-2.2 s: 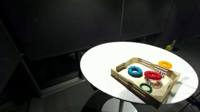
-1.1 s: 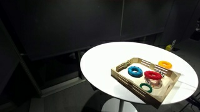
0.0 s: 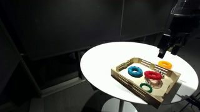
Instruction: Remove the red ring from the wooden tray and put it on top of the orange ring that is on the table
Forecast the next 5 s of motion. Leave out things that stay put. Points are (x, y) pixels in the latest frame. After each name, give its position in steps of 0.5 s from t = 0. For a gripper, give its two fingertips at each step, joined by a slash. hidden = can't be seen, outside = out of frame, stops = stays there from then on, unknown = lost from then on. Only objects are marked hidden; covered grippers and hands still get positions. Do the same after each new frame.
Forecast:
red ring: (153, 75) (153, 75) (153, 75) (153, 75) (153, 75) (153, 75) (152, 75) (150, 74) (150, 73) (150, 73) (150, 70)
clear ring with beads: (153, 82) (153, 82) (153, 82) (153, 82) (153, 82) (153, 82) (152, 82) (150, 81) stops
black robot gripper: (160, 57)/(173, 54) (159, 64)/(172, 60) (158, 67)/(171, 62) (155, 71)/(168, 66) (151, 75)/(164, 71) (148, 79)/(161, 75) (145, 77)/(157, 73) (143, 75)/(154, 71) (142, 74)/(151, 70) (143, 74)/(149, 71) (143, 71)/(148, 68)

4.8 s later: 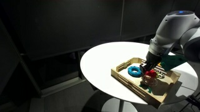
red ring: (150, 73) (149, 65) (151, 56) (157, 51) (163, 52) (169, 57) (171, 59) (170, 60) (168, 61) stops
black robot gripper: (143, 75)/(148, 71) (142, 66)/(147, 63) (143, 57)/(149, 54) (149, 52)/(155, 49) (156, 54)/(161, 50) (161, 58)/(166, 55) (163, 61)/(169, 58) (161, 59)/(170, 55) (159, 57)/(171, 53) (161, 52)/(173, 49) (163, 45)/(176, 43)

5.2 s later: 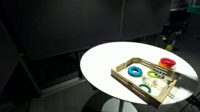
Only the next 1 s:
black robot gripper: (165, 43)/(177, 41) (166, 28)/(179, 27) (170, 12)/(182, 12)

